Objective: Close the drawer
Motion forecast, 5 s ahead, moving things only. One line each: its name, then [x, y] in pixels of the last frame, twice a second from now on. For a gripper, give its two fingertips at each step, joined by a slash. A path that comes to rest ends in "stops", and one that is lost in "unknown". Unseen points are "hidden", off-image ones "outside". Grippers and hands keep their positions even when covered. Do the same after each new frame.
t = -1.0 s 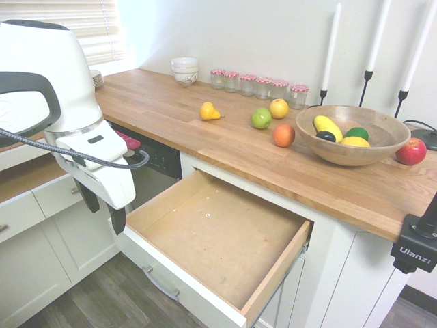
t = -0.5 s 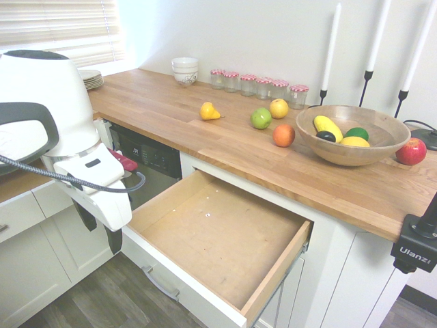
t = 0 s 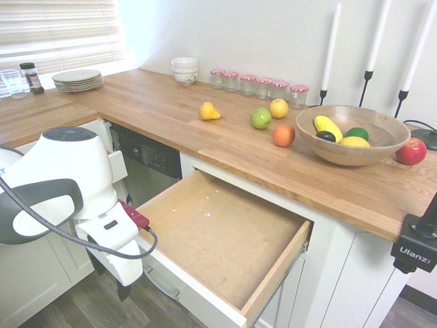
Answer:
white-fronted wooden drawer: [209, 242] [209, 242] [209, 242] [209, 242] [209, 242] [210, 241] [216, 235] [230, 223] [244, 210] [259, 198] [268, 191]
white gripper with black fingers: [100, 275]/[122, 301] [106, 301]/[127, 325] [114, 308]/[135, 326] [127, 302]/[150, 322] [140, 295]/[164, 318] [144, 290]/[168, 313] [151, 282]/[174, 303] [169, 261]/[191, 281] [186, 238]/[207, 256] [197, 220]/[218, 236] [206, 212]/[227, 226]

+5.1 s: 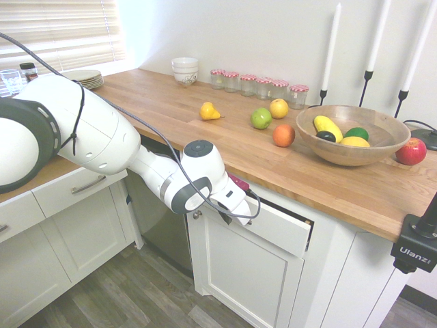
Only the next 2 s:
white gripper with black fingers: [208, 210]/[229, 225] [208, 211]/[229, 225] [210, 207]/[230, 220] [208, 215]/[223, 227] [198, 229]/[204, 235]

